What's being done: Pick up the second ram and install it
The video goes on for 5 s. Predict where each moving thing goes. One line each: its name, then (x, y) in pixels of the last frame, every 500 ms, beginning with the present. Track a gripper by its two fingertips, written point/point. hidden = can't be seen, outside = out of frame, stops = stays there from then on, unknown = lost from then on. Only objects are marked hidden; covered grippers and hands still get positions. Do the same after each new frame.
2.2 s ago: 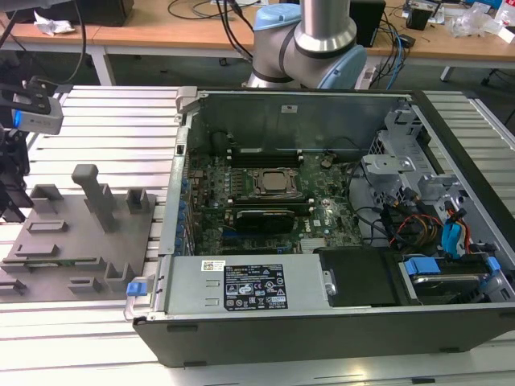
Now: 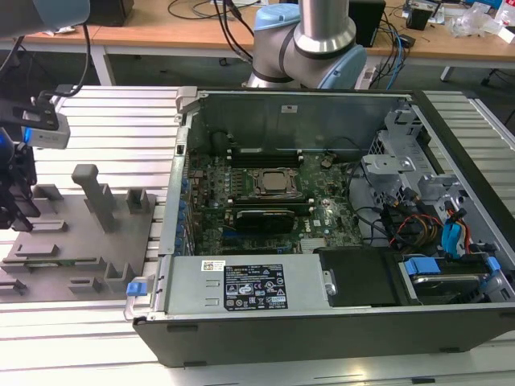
gripper: (24, 247)/(18, 260) (26, 249)/(21, 263) (28, 251)/(23, 265) (30, 253)/(25, 267) (33, 256)/(27, 269) (34, 258)/(29, 271) (36, 264)/(31, 277) (36, 273)/(31, 286) (40, 280)/(35, 294) (48, 286)/(43, 299) (48, 286)/(44, 299)

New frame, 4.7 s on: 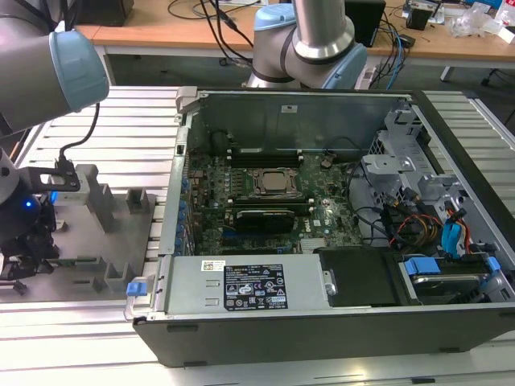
green RAM stick: (50, 262) (49, 263) (49, 263) (49, 262) (49, 261) (48, 260) (48, 259) (47, 258) (46, 256) (44, 253) (42, 250)
gripper: (48, 286)/(43, 299) (47, 288)/(45, 296) (46, 291)/(45, 293) (46, 291)/(45, 293) (46, 291)/(45, 293) (46, 291)/(45, 293) (43, 288)/(43, 290) (41, 287)/(41, 289) (39, 284)/(38, 287) (36, 282)/(36, 285) (34, 280)/(33, 282)

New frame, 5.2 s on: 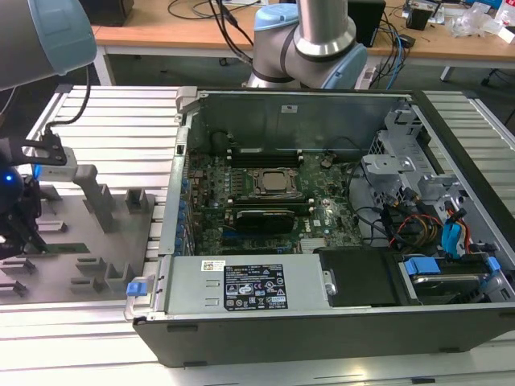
green RAM stick: (41, 249) (39, 246) (35, 241) (33, 238) (30, 235) (28, 231) (23, 226) (19, 221) (16, 216) (13, 212) (8, 203)
gripper: (31, 278)/(30, 280) (28, 276)/(28, 278) (24, 273)/(24, 275) (21, 269)/(20, 272) (18, 267)/(17, 269) (14, 264)/(14, 266) (9, 260)/(8, 262) (3, 254)/(2, 257) outside outside outside

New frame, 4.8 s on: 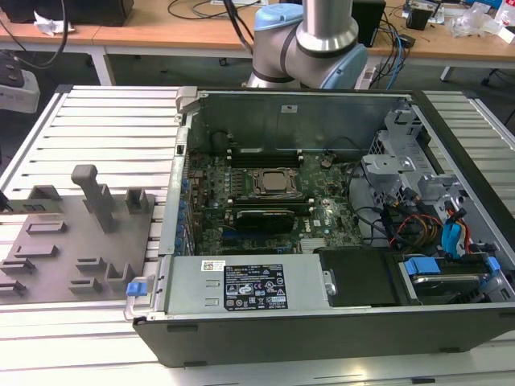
green RAM stick: (10, 207) (6, 197) (2, 191) (0, 188) (0, 180) (0, 173) (0, 165) (0, 157) (0, 143) (0, 133) (0, 125)

